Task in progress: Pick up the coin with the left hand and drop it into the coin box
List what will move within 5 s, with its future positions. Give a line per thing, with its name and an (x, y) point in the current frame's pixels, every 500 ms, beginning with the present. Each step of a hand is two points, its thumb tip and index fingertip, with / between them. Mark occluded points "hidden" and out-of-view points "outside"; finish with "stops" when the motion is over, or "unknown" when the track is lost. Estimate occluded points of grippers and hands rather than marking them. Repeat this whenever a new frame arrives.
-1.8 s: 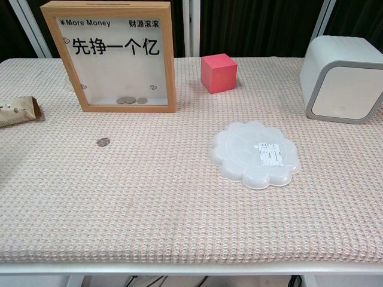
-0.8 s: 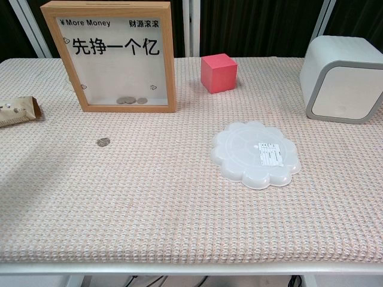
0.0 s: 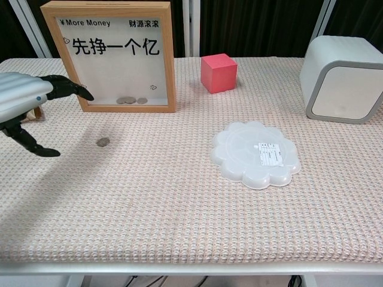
left robot hand: (59, 154)/(93, 99) (73, 155)/(97, 114) (86, 155)/(100, 126) (92, 153)/(103, 131) (95, 152)/(104, 135) (96, 150)/(103, 139) (98, 148)/(105, 140) (101, 146)/(109, 138) (103, 144)/(108, 138) (104, 143)/(105, 136) (105, 141)/(104, 133)

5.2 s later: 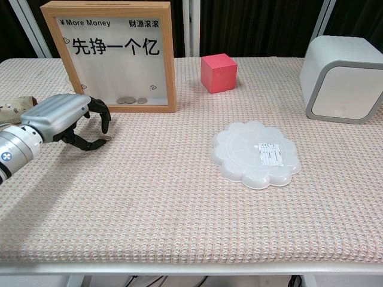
silver coin: (105, 139) (106, 138) (105, 136) (104, 137) (103, 135) (70, 120) hidden hidden hidden hidden hidden
left robot hand: (105, 141)/(105, 133) (107, 139)/(106, 132) (107, 138)/(102, 134) (107, 138)/(103, 134) (106, 136)/(101, 133) (73, 123)/(67, 119) outside outside outside outside outside

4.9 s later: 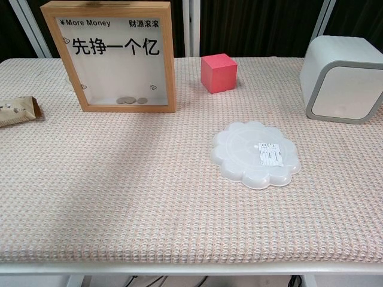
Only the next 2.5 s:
robot's left hand: outside outside (104, 0) outside outside outside

